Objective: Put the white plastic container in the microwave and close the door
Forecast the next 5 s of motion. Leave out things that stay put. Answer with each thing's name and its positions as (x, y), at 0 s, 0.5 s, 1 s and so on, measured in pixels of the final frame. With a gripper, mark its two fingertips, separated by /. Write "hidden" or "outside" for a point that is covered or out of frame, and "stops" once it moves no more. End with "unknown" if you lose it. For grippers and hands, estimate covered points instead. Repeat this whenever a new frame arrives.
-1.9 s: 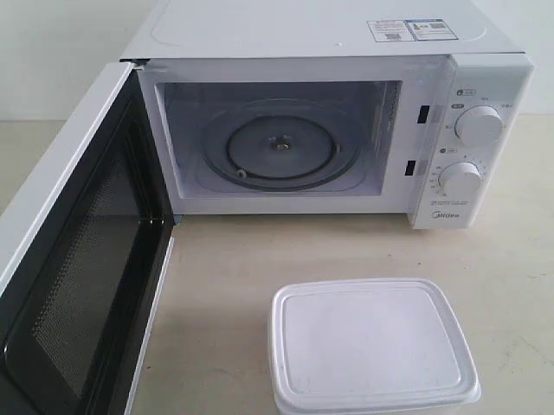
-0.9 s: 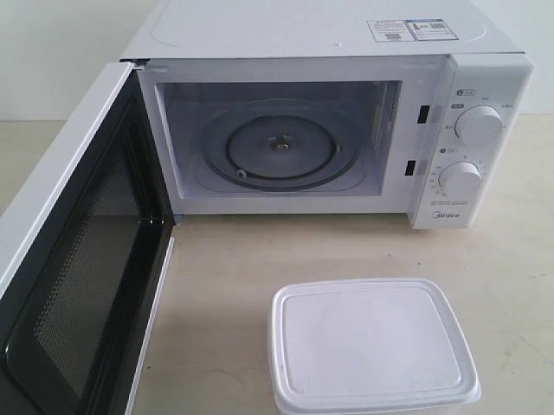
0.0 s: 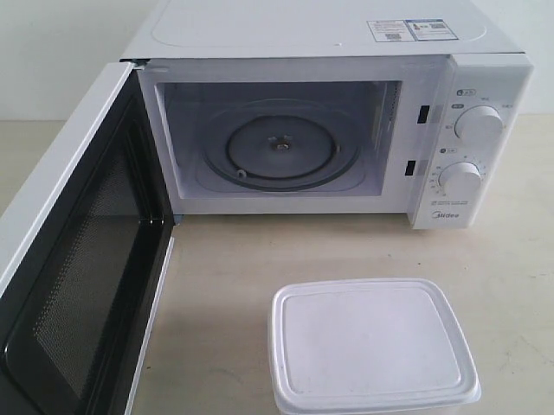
robot's right gripper: outside outside (486, 194)/(486, 194) (435, 312)/(435, 312) (395, 377)/(395, 377) (386, 309)/(386, 309) (435, 147)/(435, 147) (540, 76)/(540, 76) (535, 52)/(535, 52) outside outside

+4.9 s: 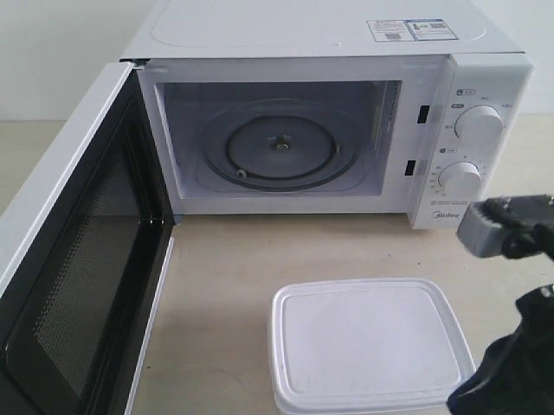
white plastic container: (372, 348) (355, 326) (335, 303) (319, 285) stops
robot's right gripper: (462, 400)/(462, 400) outside (401, 311)/(401, 311) (411, 265)/(411, 265) (420, 287)/(420, 287) (376, 247)/(376, 247) (392, 283)/(406, 307) (367, 285)/(385, 315) (363, 263)/(382, 292) (366, 266)/(385, 295) (356, 263)/(376, 292)

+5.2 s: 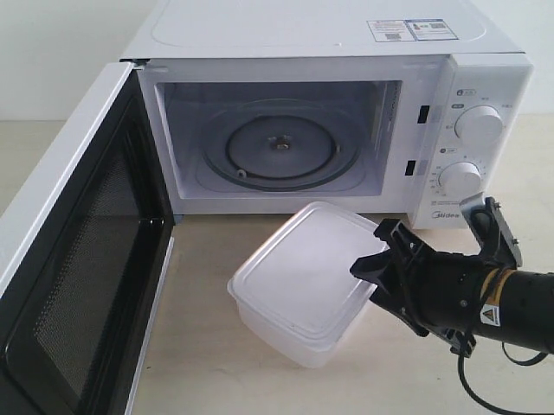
white plastic container: (313, 283) (294, 274) (293, 274) (299, 245) (318, 217) (347, 207) (376, 212) (384, 218) (377, 221) (343, 246) (263, 199)
robot's right gripper: (352, 264)/(371, 290) (347, 278)/(349, 280) (345, 275)/(347, 278) (354, 242)/(356, 245) (371, 222)/(372, 224) (409, 221)/(411, 223) (465, 201)/(467, 204) (454, 215)/(458, 216) (443, 204)/(447, 205) (427, 244)/(430, 247) (347, 199)/(348, 202)

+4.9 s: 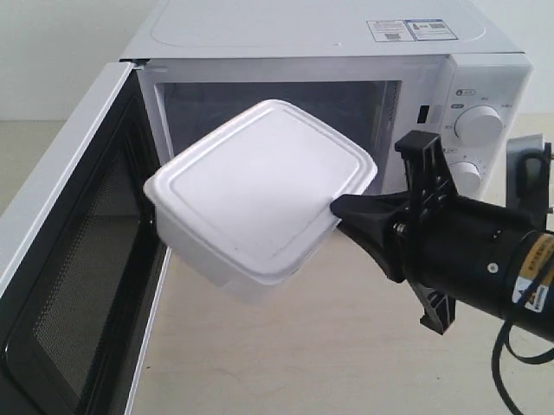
white plastic container: (259, 198) (280, 201) (272, 167) (273, 144) (268, 132) (277, 122) (274, 126) (275, 133) stops
robot's right gripper: (335, 206)/(336, 209) (329, 224)/(330, 227) (304, 190)/(305, 193) (299, 157)/(300, 160) (288, 141)/(288, 144) (294, 124)/(295, 127) (292, 129)/(293, 132) (290, 121)/(293, 143) (265, 162)/(266, 163) (243, 184)/(243, 184) (251, 160)/(251, 160)

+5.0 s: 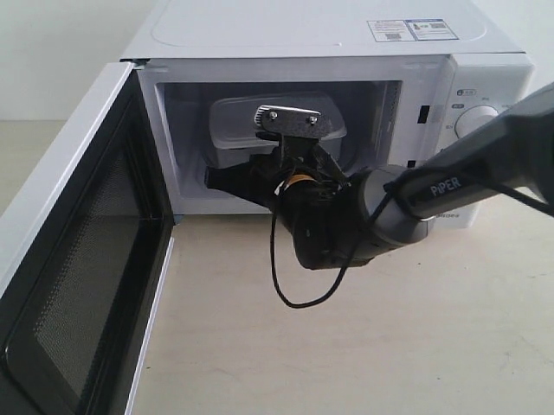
microwave door: (83, 264) (83, 264) (83, 264) (83, 264) (83, 264) (83, 264) (83, 264) (83, 264) (104, 271) (247, 245) (287, 151)
robot's left gripper: outside outside outside outside outside outside outside outside (66, 296)/(69, 295) (230, 264)/(233, 264) (275, 53)/(279, 52)
robot's right gripper: (251, 160)/(251, 160) (247, 159)/(247, 159) (278, 195)/(278, 195) (294, 250)/(294, 250) (357, 246)/(357, 246) (438, 266)/(438, 266) (448, 262)/(448, 262) (444, 255)/(444, 255) (488, 104)/(488, 104) outside outside

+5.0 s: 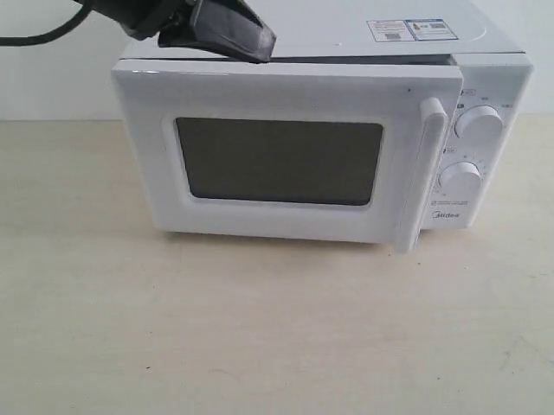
microwave door: (287, 151) (282, 166) (281, 170) (284, 161) (285, 156) (286, 152) (286, 147) stops
robot's left gripper: (275, 53)/(279, 52) (216, 28)/(220, 29) (184, 6)/(187, 6) outside outside outside outside outside outside outside outside
robot's right gripper: outside (364, 160)/(364, 160) (388, 133)/(388, 133) (396, 113)/(396, 113) (396, 124)/(396, 124) (409, 107)/(409, 107) (390, 107)/(390, 107) (382, 97)/(382, 97) (497, 76)/(497, 76) outside outside

